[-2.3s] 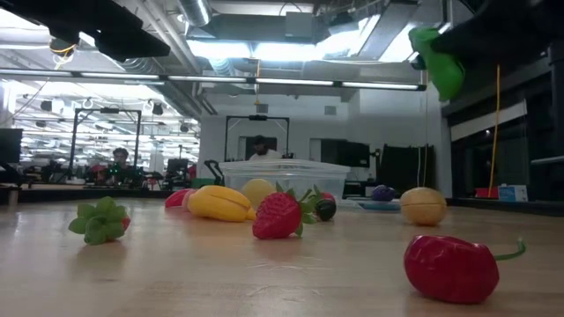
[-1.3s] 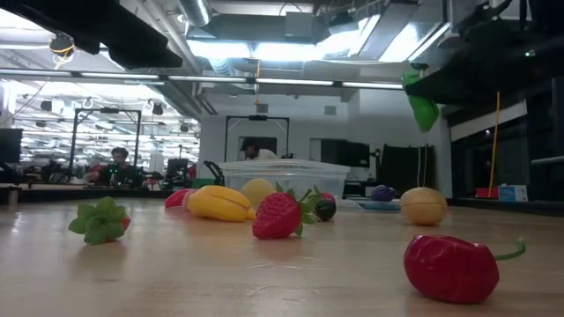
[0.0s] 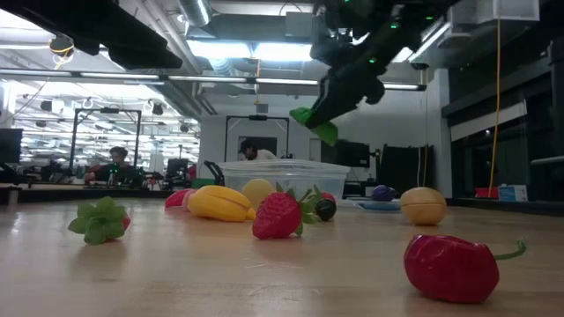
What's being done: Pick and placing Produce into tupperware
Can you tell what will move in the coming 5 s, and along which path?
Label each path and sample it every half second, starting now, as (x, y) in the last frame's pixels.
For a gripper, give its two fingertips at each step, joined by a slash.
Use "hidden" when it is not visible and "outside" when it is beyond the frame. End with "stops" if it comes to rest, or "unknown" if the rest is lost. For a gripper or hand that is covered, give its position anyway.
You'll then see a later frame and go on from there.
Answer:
green toy pepper: (316, 126) hidden hidden (284, 175) (284, 182) (285, 191) (286, 195) stops
robot's right gripper: (307, 127)/(304, 126) (290, 147)/(285, 147) (283, 165)/(279, 165) (279, 180)/(275, 179) (271, 186)/(267, 185) (272, 190)/(268, 190) (269, 189)/(265, 189) (268, 165)/(266, 166) (269, 137)/(269, 137) (288, 80)/(288, 80) (318, 51)/(318, 51)

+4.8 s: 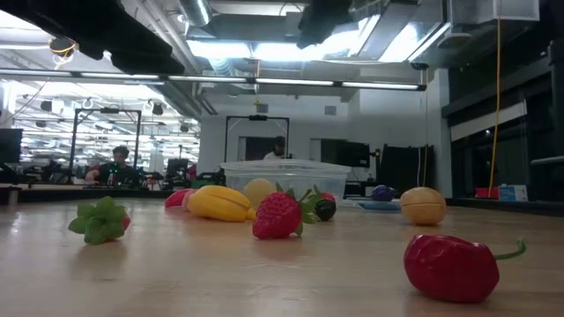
yellow toy banana bunch: (220, 203) (220, 203) (220, 203) (220, 203) (220, 203) (220, 203) (220, 203) (220, 203) (218, 203) (212, 203) (209, 179)
robot's left gripper: (184, 71)/(172, 54) (185, 70)/(173, 53) (198, 71)/(187, 50) (221, 88)/(215, 69) (241, 111)/(230, 101) (235, 146)/(215, 146) (224, 182)/(197, 196) (221, 196)/(194, 212) (220, 217)/(191, 228) (205, 227)/(190, 233) (229, 164)/(220, 166)
robot's right gripper: (302, 47)/(302, 48) (363, 58)/(363, 58) (400, 48)/(400, 48) (413, 48)/(412, 49) (413, 53)/(413, 54) (415, 60)/(414, 61) stops

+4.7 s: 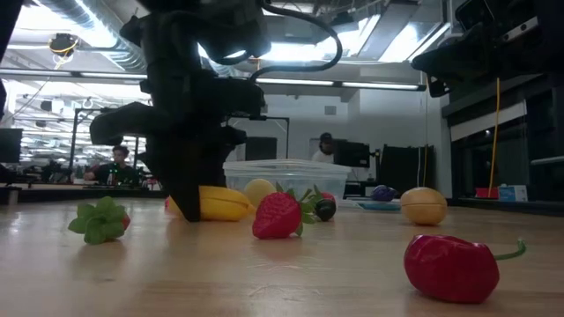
yellow toy banana bunch: (210, 203) (209, 163) (209, 122) (207, 86) (209, 71) (230, 75) (249, 96) (268, 116) (283, 132) (282, 132) (292, 156)
robot's left gripper: (209, 216)/(195, 220) (236, 132)/(229, 132) (219, 104)/(216, 101) (216, 93)/(211, 87) (219, 67)/(212, 58) (254, 88)/(248, 80) (308, 127)/(308, 122) (298, 135)/(301, 131) (287, 138)/(292, 134) (287, 135)/(293, 130) (296, 164)/(302, 161)
robot's right gripper: (415, 60)/(414, 61) (416, 63)/(415, 64) (419, 71)/(417, 72) (419, 72)/(418, 73) (419, 72)/(418, 73) (419, 72)/(418, 73) (419, 69)/(417, 70) (419, 69)/(417, 70) (418, 66)/(416, 67) (413, 53)/(412, 54) (409, 52)/(408, 53)

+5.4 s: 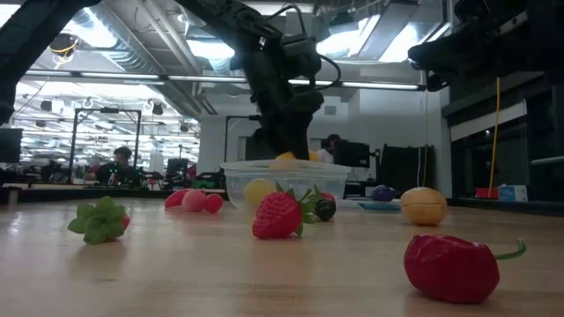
yellow toy banana bunch: (293, 164) (281, 182) (274, 189) (281, 193) (287, 196) stops
robot's left gripper: (297, 169)/(304, 166) (292, 188)/(300, 185) (277, 192)/(286, 190) (278, 192)/(290, 189) (280, 183)/(294, 179) (291, 137)/(301, 140) (318, 99)/(329, 99) (302, 83)/(311, 77) (249, 53)/(249, 38) (214, 64)/(209, 49) (210, 66)/(205, 52)
robot's right gripper: (409, 52)/(408, 53) (409, 52)/(408, 52) (409, 52)/(408, 53) (409, 52)/(408, 53) (409, 52)/(408, 53) (412, 66)/(411, 67) (427, 63)/(425, 64) (448, 54)/(446, 55) (445, 54)/(442, 57) (418, 52)/(401, 66) (384, 74)/(364, 86)

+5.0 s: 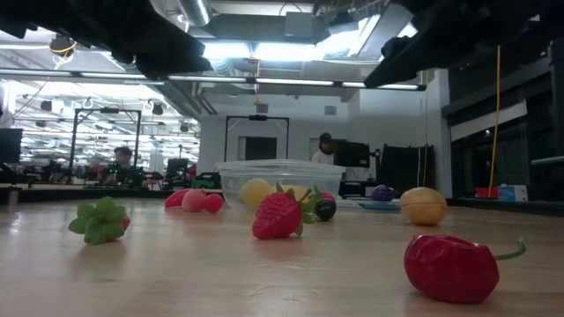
robot's left gripper: (210, 66)/(205, 52) (208, 71)/(203, 58) (208, 72)/(203, 59) (209, 74)/(204, 62) (207, 79)/(202, 69) stops
robot's right gripper: (384, 74)/(364, 86) (373, 78)/(353, 86) (415, 112)/(383, 114) (436, 144)/(387, 138) (458, 176)/(401, 167) (449, 195)/(394, 181) (451, 195)/(398, 182) (453, 198)/(399, 185) (460, 222)/(405, 204) (458, 230)/(406, 212) (448, 227)/(413, 215)

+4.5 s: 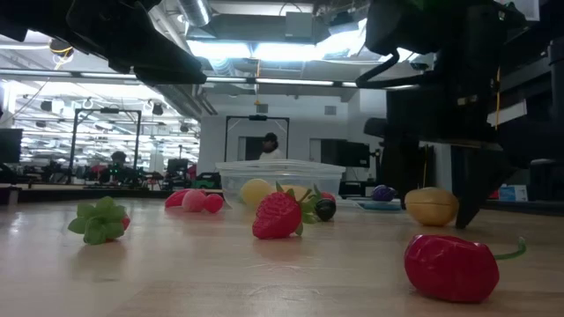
round tan toy fruit: (432, 207) (434, 207) (416, 190) (403, 124) (408, 79) (421, 72) (433, 70) (442, 71) (435, 89) (389, 114) (323, 123)
robot's right gripper: (458, 230)/(406, 212) (448, 227)/(413, 215) (435, 218)/(404, 206) (398, 134)/(380, 134) (405, 68)/(393, 78) (411, 70)/(397, 83) (420, 69)/(405, 83) (451, 51)/(422, 69) (435, 90)/(412, 104) (378, 112)/(372, 120) (302, 130)/(308, 127)

